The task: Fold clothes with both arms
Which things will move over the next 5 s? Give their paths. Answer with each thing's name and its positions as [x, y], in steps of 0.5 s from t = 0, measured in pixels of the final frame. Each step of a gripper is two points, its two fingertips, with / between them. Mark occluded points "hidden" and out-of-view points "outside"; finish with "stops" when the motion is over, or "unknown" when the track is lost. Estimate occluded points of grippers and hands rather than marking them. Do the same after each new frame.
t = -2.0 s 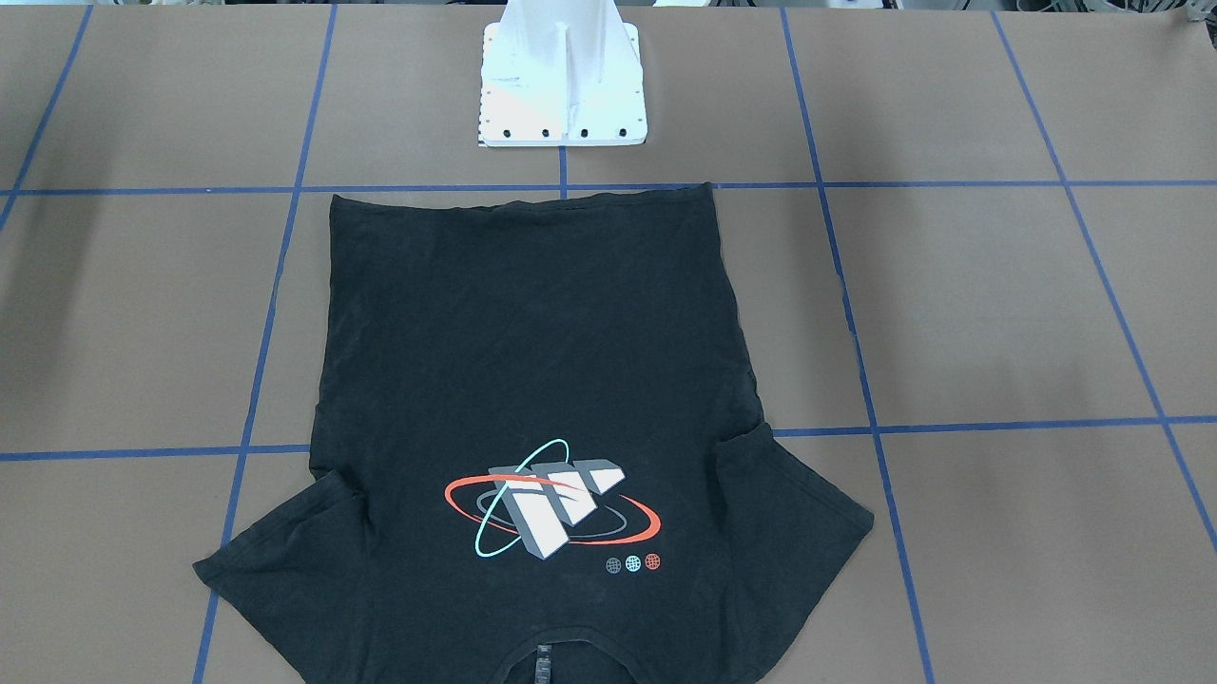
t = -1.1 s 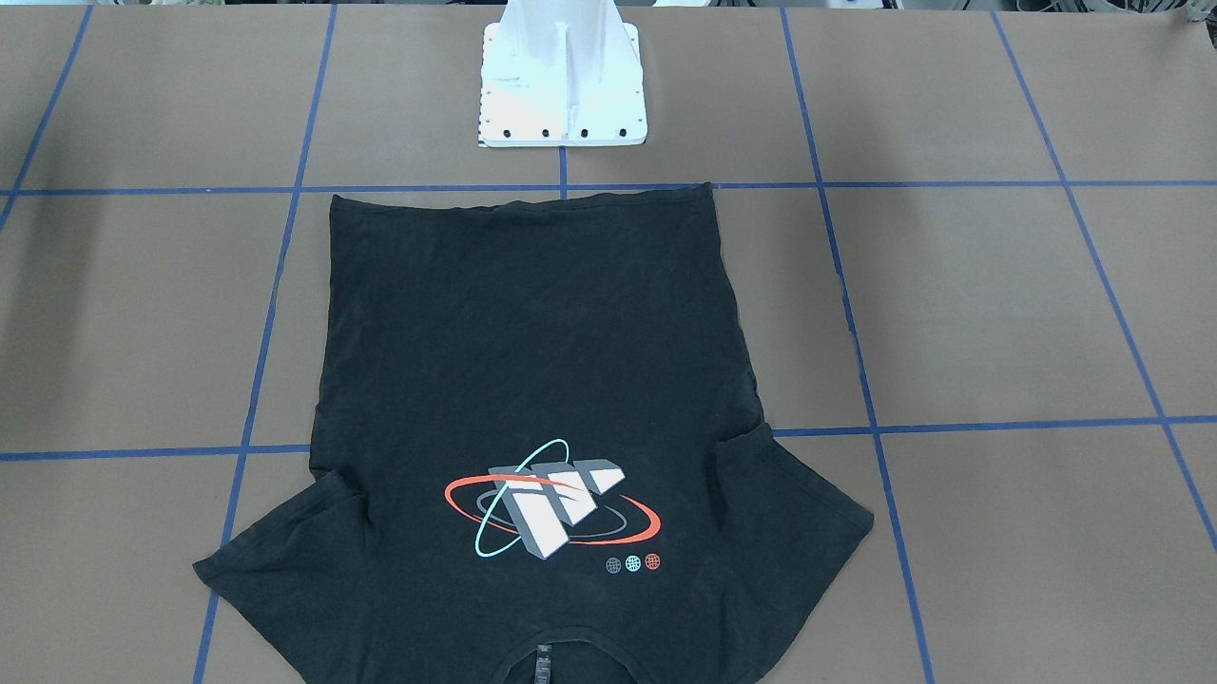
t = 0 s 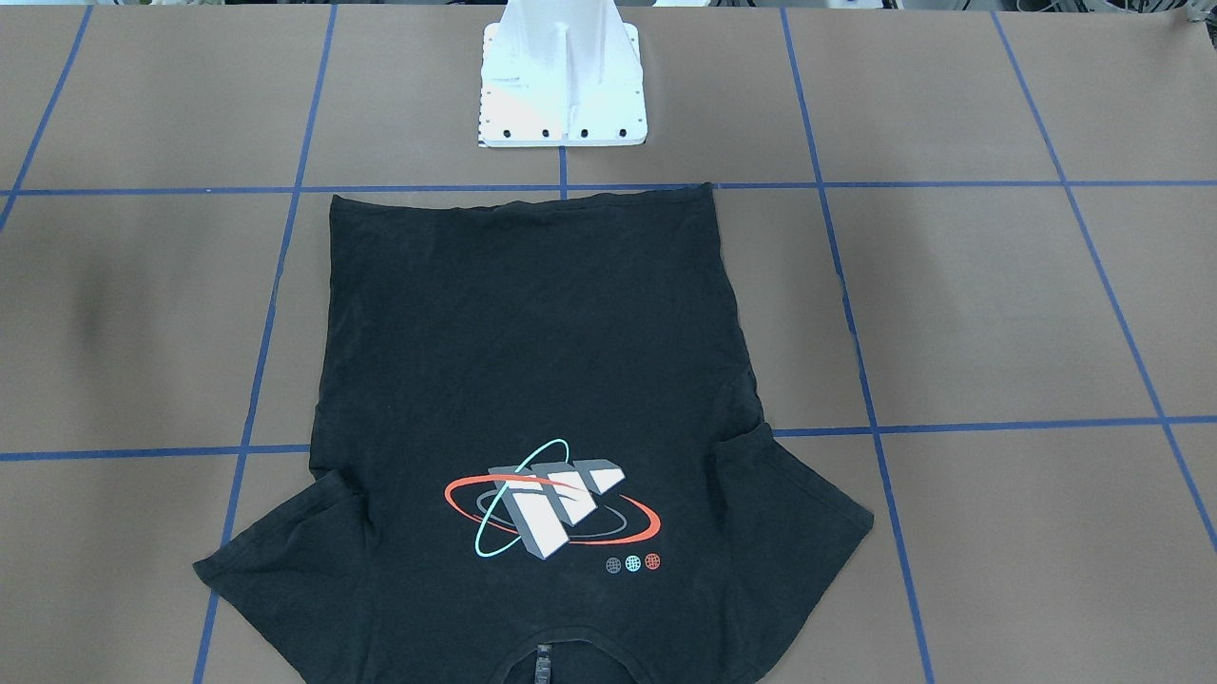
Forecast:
robot's left gripper: outside outside/[1200, 328] outside/[1148, 338] outside/[1136, 357] stops
robot's right gripper: outside [84, 476]/outside [206, 525]/[124, 555] [218, 548]/[142, 578] [224, 576]/[156, 602] [232, 573]/[189, 591] [227, 572]/[196, 585] [225, 572]/[200, 582] [213, 573]/[203, 577] [206, 585]/[205, 585] [281, 598]/[280, 598]

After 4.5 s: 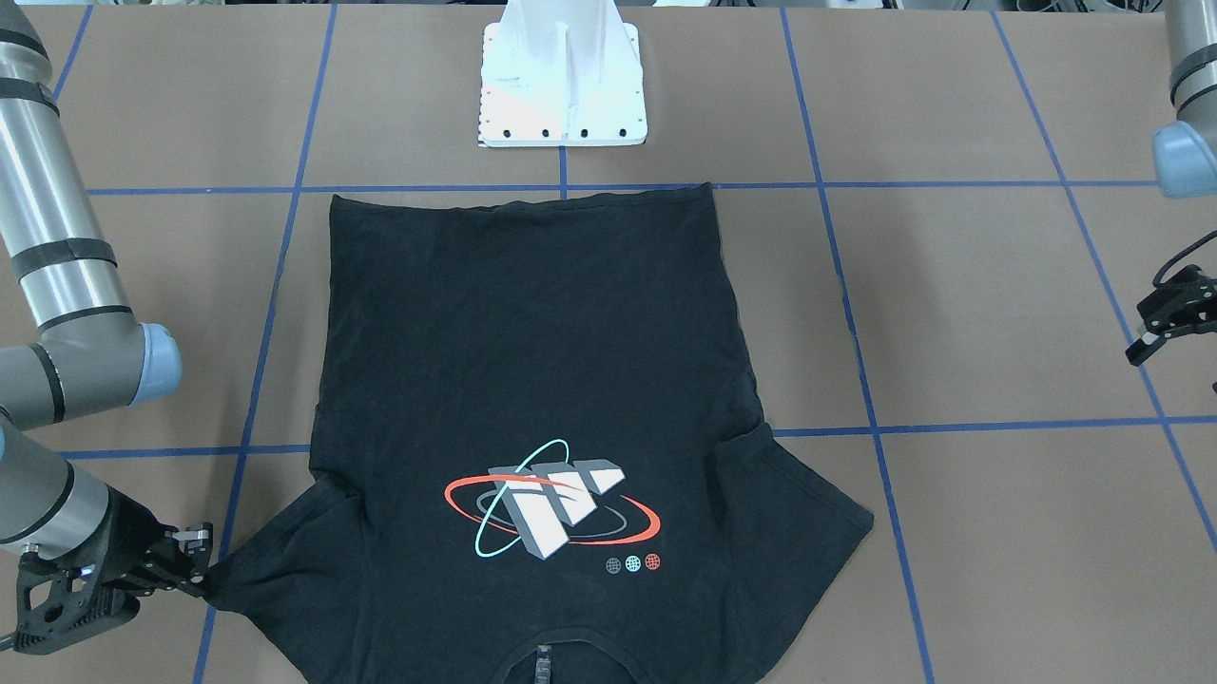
robot's left gripper: [1214, 395]/[1132, 362] [1214, 394]/[1132, 362] [1213, 395]/[1131, 363] [1211, 396]/[1130, 364] [1209, 396]/[1128, 364] [1199, 399]/[1119, 367] [1174, 433]/[1097, 405] [1078, 483]/[1005, 472] [940, 530]/[872, 531] [913, 537]/[848, 541] [883, 528]/[830, 530]
robot's right gripper: [206, 585]/[205, 585] [281, 598]/[280, 598] [416, 586]/[415, 586] [470, 563]/[470, 563] [499, 565]/[498, 565] [509, 565]/[494, 566] [529, 545]/[458, 552] [458, 486]/[373, 501] [340, 454]/[254, 474] [316, 449]/[230, 470] [315, 450]/[230, 471]

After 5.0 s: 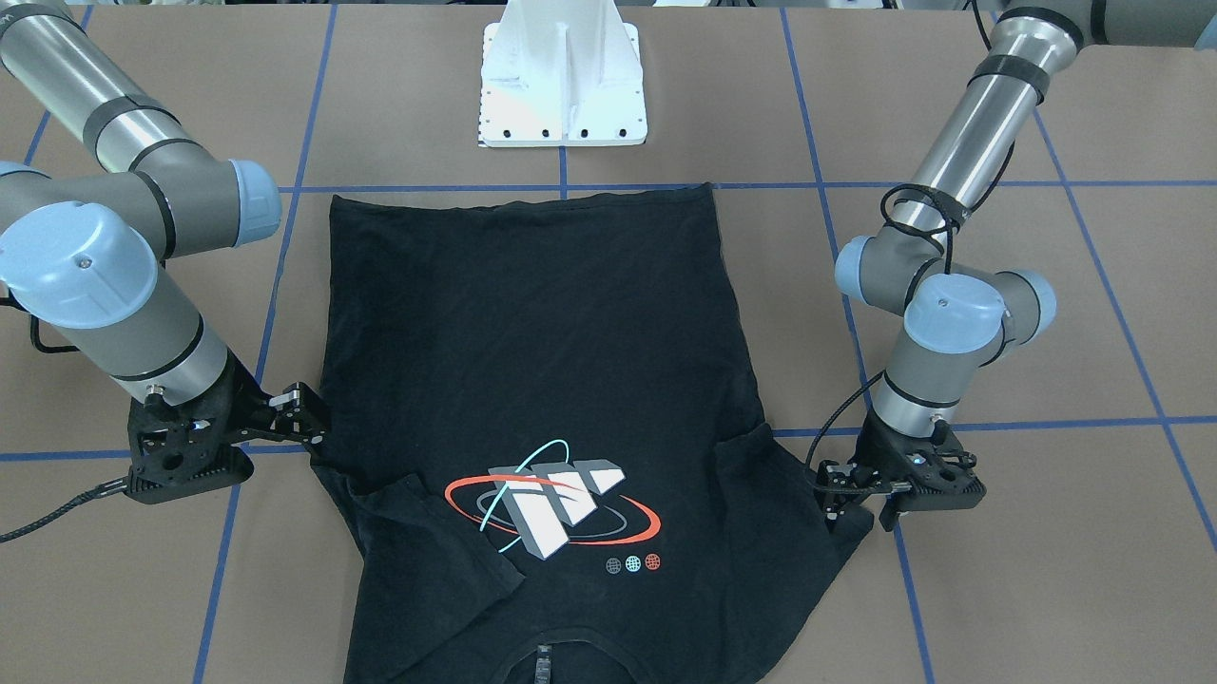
robot's left gripper: [883, 527]/[831, 529] [879, 527]/[835, 529] [863, 531]/[854, 531] [879, 540]/[878, 540] [909, 553]/[907, 553] [836, 545]/[836, 545] [707, 526]/[706, 527] [672, 535]/[671, 536] [658, 548]/[657, 548] [667, 533]/[628, 548] [686, 444]/[616, 452]
robot's right gripper: [315, 450]/[230, 471] [318, 450]/[233, 471] [321, 449]/[237, 470] [324, 449]/[239, 469] [327, 449]/[243, 469] [328, 448]/[244, 469] [328, 448]/[244, 469] [328, 448]/[244, 468] [329, 448]/[245, 468] [331, 448]/[247, 467] [330, 428]/[247, 443]

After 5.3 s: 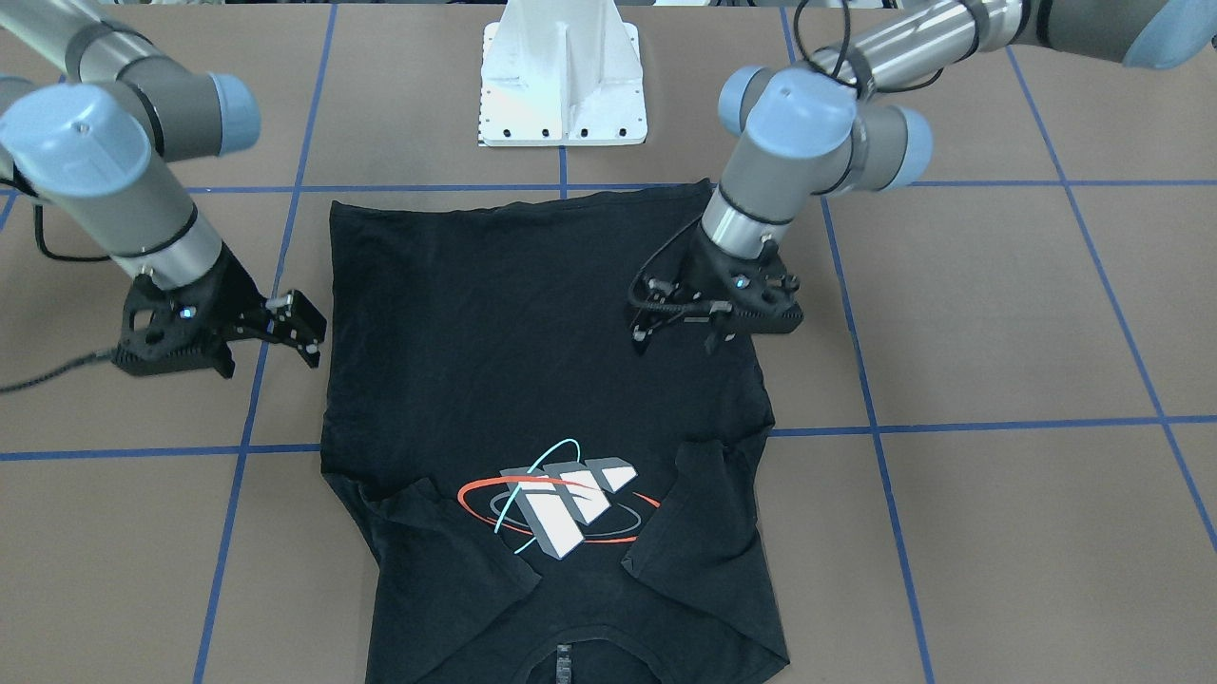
robot's left gripper: [707, 347]/[641, 346] [723, 260]/[663, 253] [734, 221]/[677, 213] [724, 194]/[669, 188] [720, 188]/[676, 184] [712, 186]/[680, 184] [707, 187]/[686, 185] [697, 185]/[696, 185] stops
robot's right gripper: [314, 359]/[236, 369] [316, 271]/[244, 276] [325, 222]/[256, 227] [305, 204]/[240, 211] [305, 201]/[239, 209] [305, 201]/[240, 209] [308, 200]/[243, 208] [314, 199]/[249, 207] [329, 205]/[266, 209] [337, 213]/[279, 218] [359, 212]/[305, 219]

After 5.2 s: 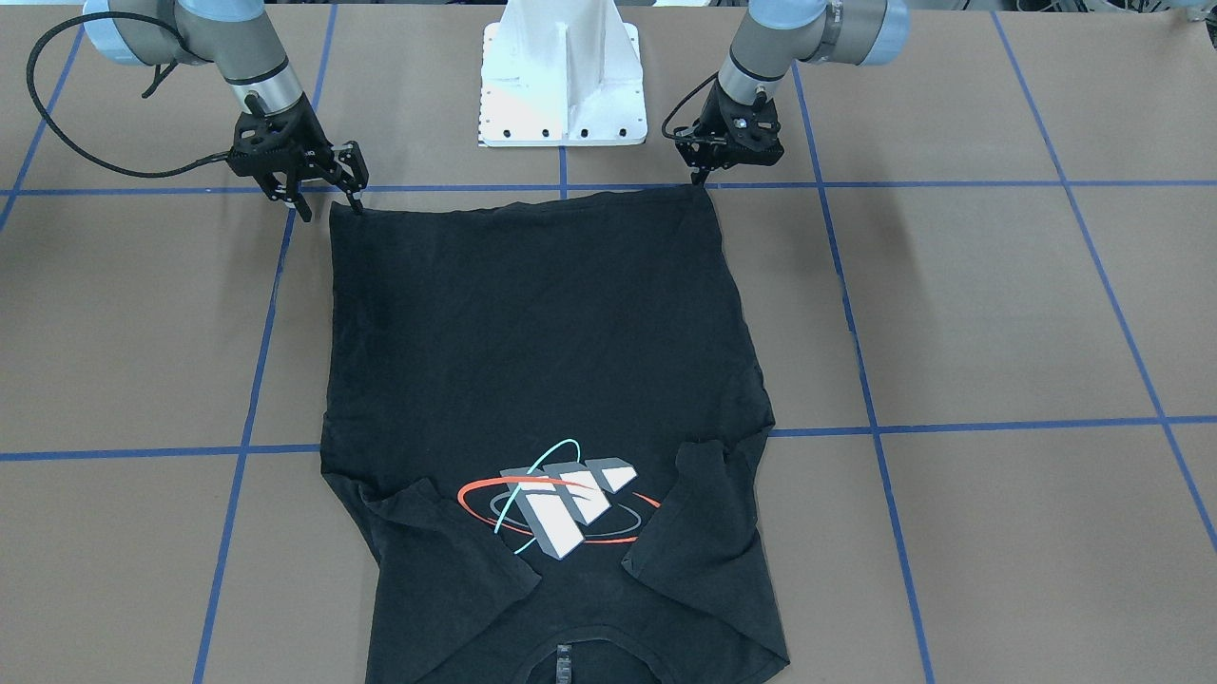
black printed T-shirt: [553, 447] [553, 447] [553, 442] [552, 429] [551, 381] [551, 319] [551, 310] [553, 351] [555, 374] [558, 387] [558, 396]
robot's left gripper: [695, 185]/[694, 185] [693, 184]/[693, 184] [694, 184]/[693, 184] [685, 164]/[684, 163] [692, 80]/[691, 80] [696, 18]/[695, 17] [715, 84]/[714, 84] [724, 170]/[723, 170] [762, 222]/[761, 222] [772, 294]/[771, 294] [783, 371]/[782, 371]
robot's right gripper: [360, 213]/[309, 219] [348, 217]/[330, 219] [345, 215]/[338, 216] [347, 202]/[345, 203] [350, 112]/[349, 112] [366, 30]/[365, 31] [340, 100]/[339, 101] [331, 210]/[329, 210] [318, 247]/[316, 248] [320, 315]/[318, 315] [334, 377]/[333, 377]

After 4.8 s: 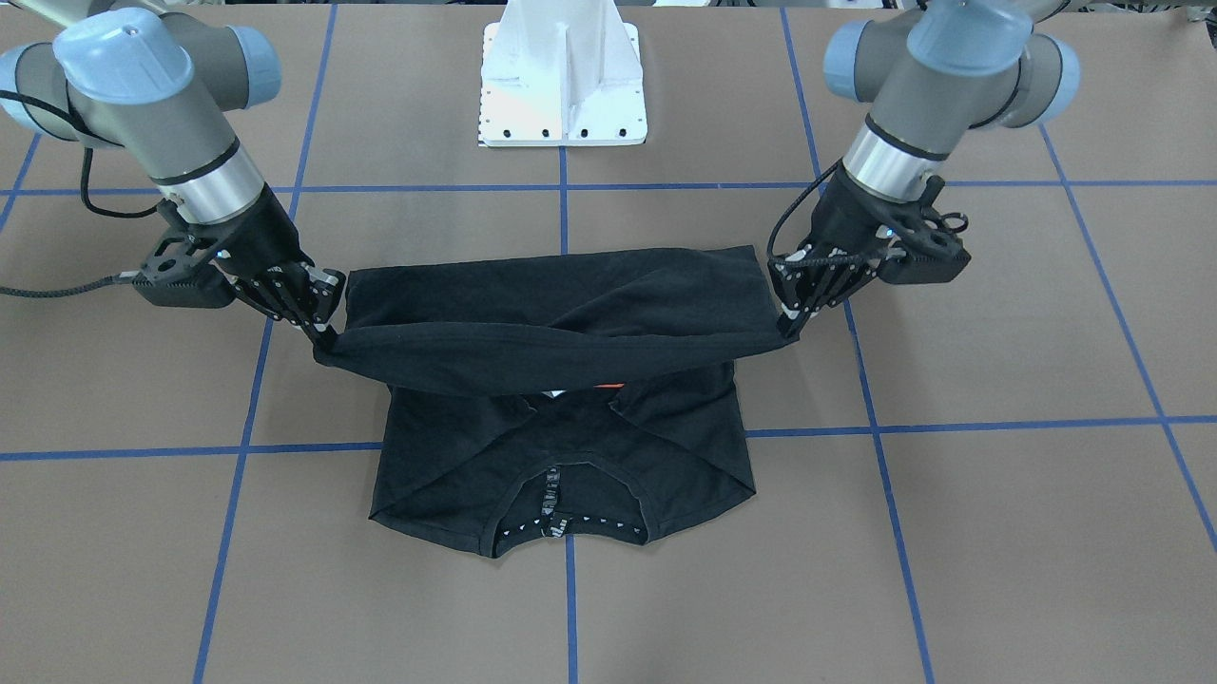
robot's left gripper: [785, 336]/[784, 336] [782, 409]/[781, 410] [794, 458]/[793, 458] [797, 474]/[796, 475] [795, 483]/[794, 483] [796, 485]/[794, 485] [800, 470]/[758, 474] [831, 396]/[769, 394] [784, 325]/[728, 318] [759, 299]/[707, 290] [742, 299]/[721, 295]
robot's right gripper: [329, 345]/[327, 344] [328, 419]/[326, 419] [330, 477]/[328, 476] [324, 503]/[322, 502] [315, 508]/[313, 507] [314, 509]/[310, 509] [349, 519]/[297, 507] [332, 485]/[255, 481] [313, 443]/[236, 447] stops

